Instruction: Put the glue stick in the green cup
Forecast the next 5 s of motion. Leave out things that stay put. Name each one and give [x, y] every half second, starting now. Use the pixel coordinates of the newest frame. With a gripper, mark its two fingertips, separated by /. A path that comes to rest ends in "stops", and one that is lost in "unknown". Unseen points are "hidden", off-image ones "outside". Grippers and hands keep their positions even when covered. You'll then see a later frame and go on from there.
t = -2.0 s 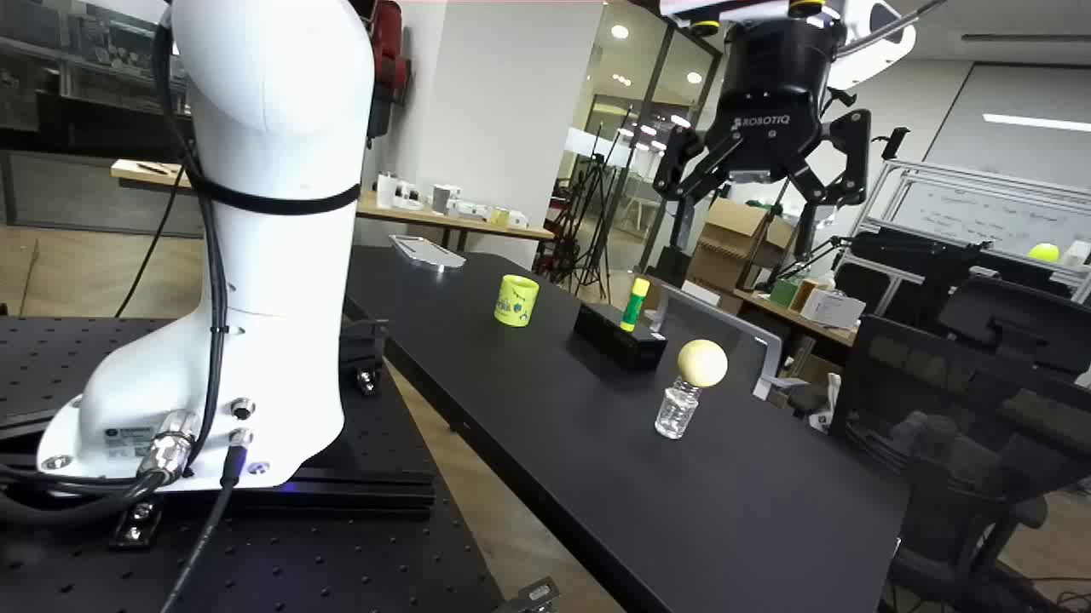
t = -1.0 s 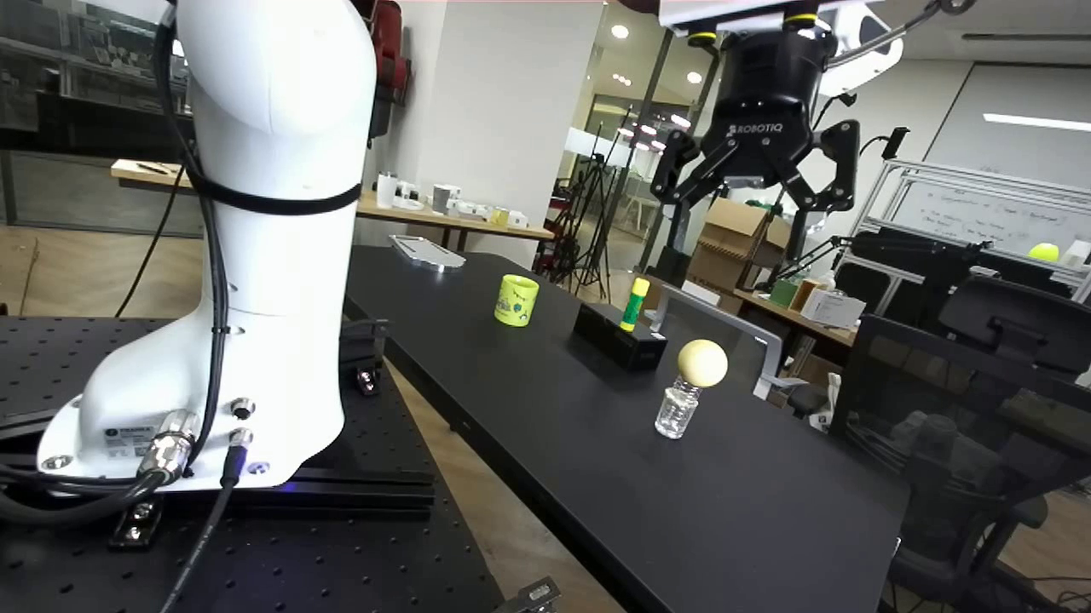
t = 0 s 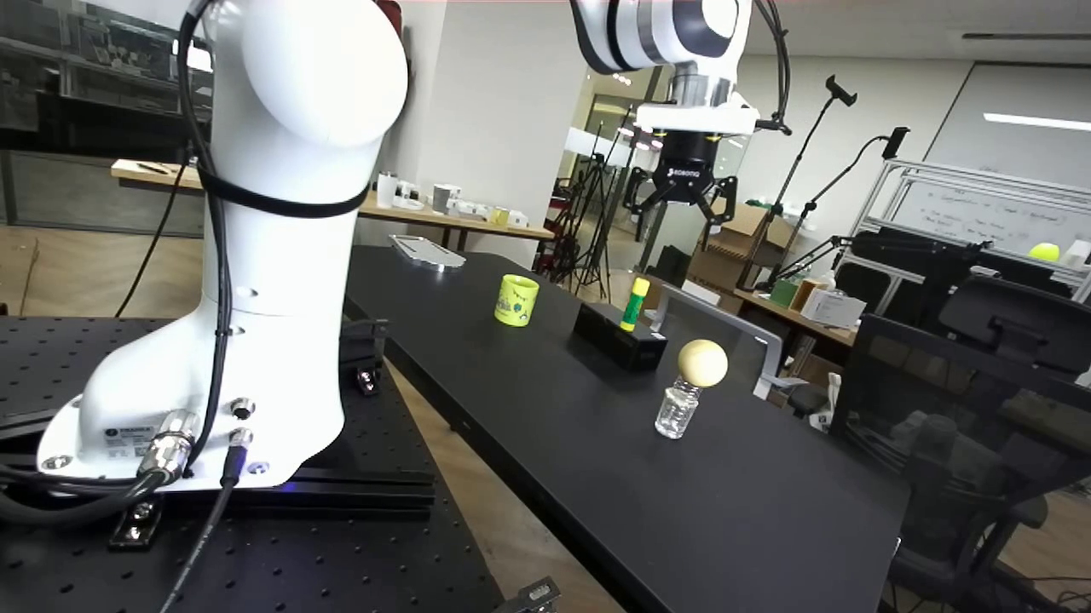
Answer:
gripper: [703, 250]/[643, 242] [691, 252]/[638, 242] [691, 251]/[638, 241] [690, 252]/[638, 242] [693, 247]/[644, 239] [687, 243]/[642, 236] [677, 252]/[638, 246] [669, 277]/[631, 269] [657, 298]/[624, 289] [648, 303]/[629, 297] [652, 309]/[616, 296]

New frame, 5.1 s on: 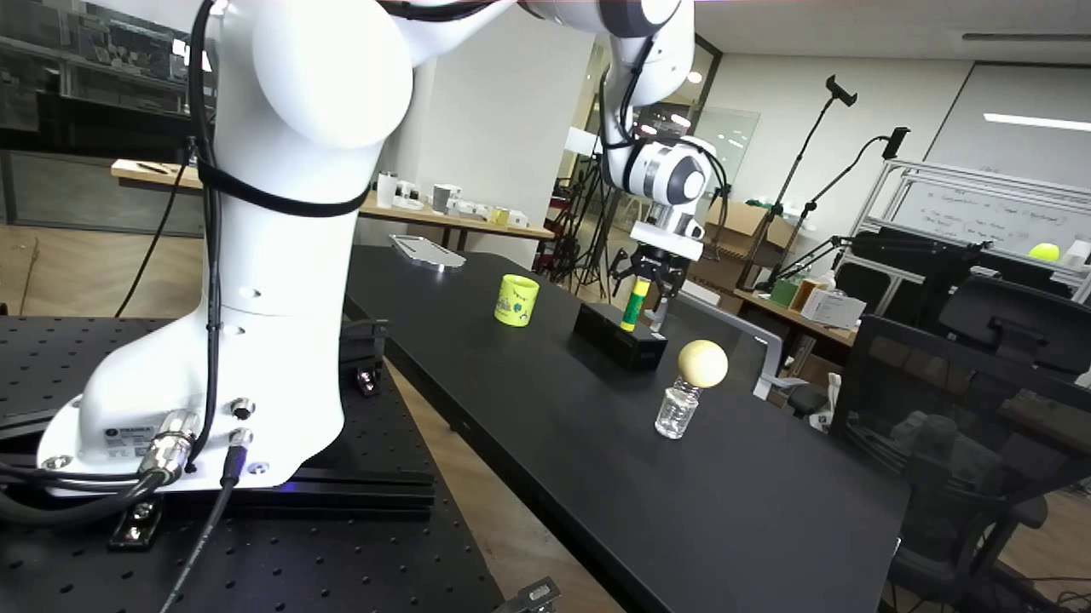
green and yellow glue stick: [634, 305] [624, 287] [614, 269] [602, 252] [552, 247] [538, 246] [535, 253] [531, 260] [528, 267] [525, 276] [522, 286]
gripper: [653, 310]/[616, 297] [648, 309]/[628, 302] [641, 287]/[627, 282] [605, 253]/[591, 251] [558, 246]/[544, 245] [542, 244]/[529, 243] [534, 252]/[522, 252] [532, 260]/[520, 260] [534, 260]/[522, 260] [532, 264]/[521, 264] [526, 280]/[514, 280]

